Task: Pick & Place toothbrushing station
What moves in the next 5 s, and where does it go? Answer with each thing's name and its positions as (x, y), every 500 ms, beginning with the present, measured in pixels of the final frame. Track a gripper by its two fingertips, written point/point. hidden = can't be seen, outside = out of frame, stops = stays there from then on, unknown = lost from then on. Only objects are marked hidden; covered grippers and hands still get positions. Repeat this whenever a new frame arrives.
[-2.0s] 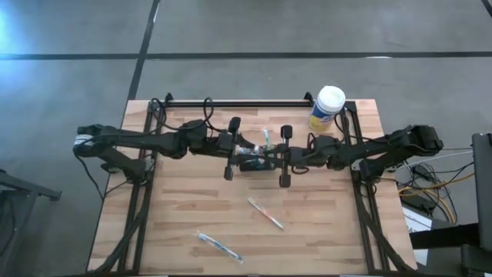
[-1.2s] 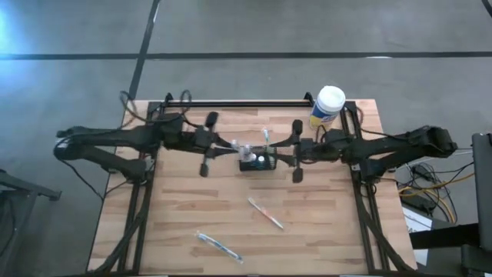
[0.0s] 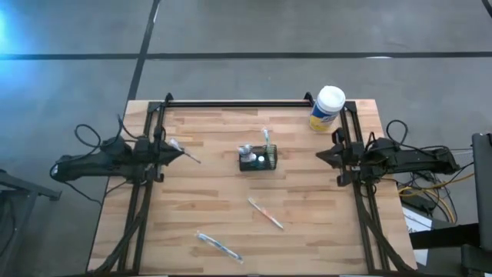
wrapped pale purple toothbrush: (184, 152) (188, 154) (192, 157) (206, 157) (219, 157) (233, 157) (238, 157) (243, 158) (248, 157) stops
robot's left gripper: (186, 151)/(186, 152) (192, 156)/(192, 157) (192, 157)/(192, 158) (193, 159)/(193, 160) (209, 156)/(209, 157) (233, 156)/(233, 157) (246, 155)/(246, 156) (249, 156)/(249, 156) (251, 159)/(252, 160) (250, 157)/(251, 162) (249, 156)/(250, 170)

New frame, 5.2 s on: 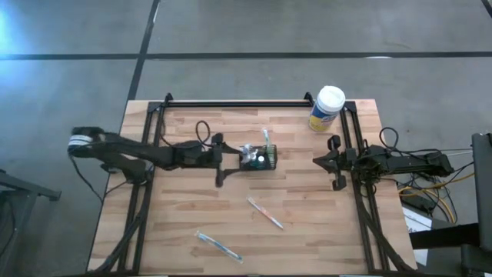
wrapped orange toothbrush: (265, 213) (265, 213) (265, 213) (265, 213) (265, 213) (265, 213) (265, 213) (266, 212) (263, 209) (259, 203) (256, 189)
robot's left gripper: (244, 152)/(245, 168) (212, 149)/(212, 160) (203, 160)/(203, 160) (203, 162)/(203, 162) (203, 162)/(203, 162) (203, 162)/(203, 162) (203, 162)/(203, 162) (203, 162)/(203, 163) (203, 162)/(203, 163) (201, 163)/(201, 163) (209, 171)/(208, 173)
robot's right gripper: (313, 161)/(313, 161) (312, 161)/(312, 161) (312, 161)/(312, 161) (312, 161)/(312, 161) (296, 171)/(296, 171) (273, 195)/(273, 193) (267, 219)/(269, 208) (267, 220)/(269, 210) (268, 212)/(268, 212) (262, 204)/(262, 204) (254, 191)/(254, 190)

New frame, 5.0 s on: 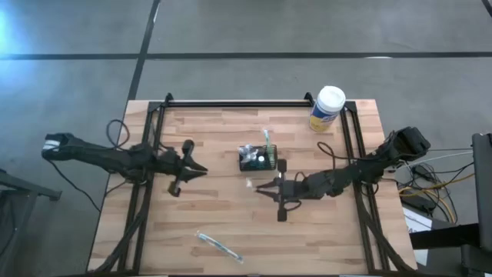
wrapped orange toothbrush: (256, 189) (247, 180) (239, 178) (238, 178) (220, 177) (202, 171) (205, 172) (212, 173) (219, 173) (227, 173) (232, 173)
robot's left gripper: (209, 171)/(208, 173) (233, 170)/(229, 183) (241, 173)/(238, 186) (240, 181)/(239, 183) (227, 178)/(227, 180) (200, 169)/(200, 170) (204, 172)/(204, 173) (218, 175)/(218, 176) (227, 177)/(226, 178) (230, 172)/(230, 173) (234, 172)/(234, 174)
robot's right gripper: (254, 191)/(254, 190) (246, 182)/(246, 181) (238, 179)/(238, 179) (238, 180)/(238, 179) (239, 183)/(240, 175) (241, 185)/(241, 176) (236, 180)/(236, 170) (231, 176)/(231, 163) (231, 177)/(230, 164) (232, 181)/(230, 167) (231, 176)/(231, 170)

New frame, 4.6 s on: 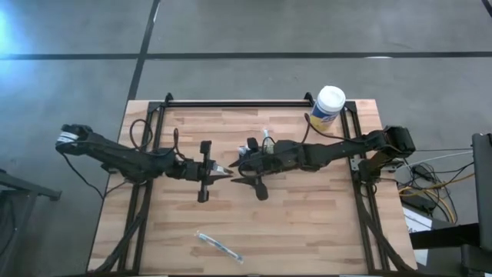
wrapped orange toothbrush: (229, 173) (232, 173) (229, 171) (246, 166) (264, 157) (273, 148) (270, 147) stops
robot's left gripper: (231, 172)/(231, 174) (234, 172)/(234, 174) (230, 170)/(230, 177) (210, 172)/(208, 178) (198, 177)/(197, 177) stops
robot's right gripper: (232, 180)/(230, 167) (231, 175)/(231, 172) (231, 173)/(231, 173) (239, 171)/(239, 170) (263, 165)/(263, 165) (274, 147)/(274, 147) (267, 148)/(267, 148) (266, 151)/(266, 151) (266, 155)/(266, 155) (265, 157)/(266, 156) (264, 159)/(267, 154)

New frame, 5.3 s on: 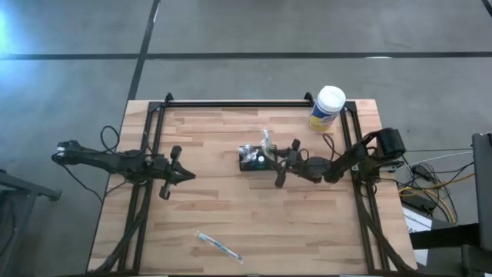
robot's left gripper: (196, 177)/(196, 179) (196, 177)/(196, 178) (196, 177)/(196, 178) (196, 177)/(196, 178) (196, 177)/(196, 179) (196, 177)/(196, 179) (196, 179)/(196, 180) (196, 179)/(196, 181) (197, 179)/(196, 181) (201, 186)/(201, 186) (206, 220)/(205, 221)
robot's right gripper: (265, 158)/(268, 151) (259, 156)/(262, 151) (262, 153)/(263, 153) (265, 154)/(265, 154) (265, 157)/(265, 156) (264, 158)/(268, 151) (281, 163)/(283, 155) (315, 165)/(315, 165) (316, 167)/(316, 167) (313, 170)/(313, 170) (313, 170)/(313, 170)

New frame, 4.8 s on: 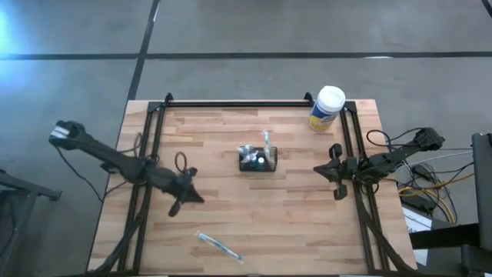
wrapped blue toothbrush: (220, 247) (220, 247) (221, 245) (223, 239) (226, 231) (232, 214) (241, 193) (246, 182) (248, 179) (250, 175) (250, 174)
robot's left gripper: (204, 200)/(204, 201) (209, 238)/(208, 241) (214, 242)/(209, 251) (220, 230)/(217, 238) (221, 229)/(221, 230) (226, 211)/(226, 211) (234, 185)/(234, 185) (235, 171)/(235, 171) (236, 171)/(236, 171) (238, 172)/(238, 172) (236, 174)/(235, 179)
robot's right gripper: (313, 170)/(313, 170) (314, 170)/(314, 170) (314, 170)/(314, 170) (314, 170)/(314, 170) (314, 170)/(314, 170) (306, 173)/(306, 173) (284, 188)/(284, 180) (263, 192)/(263, 178) (257, 185)/(257, 173) (257, 179)/(257, 178) (260, 175)/(261, 175)

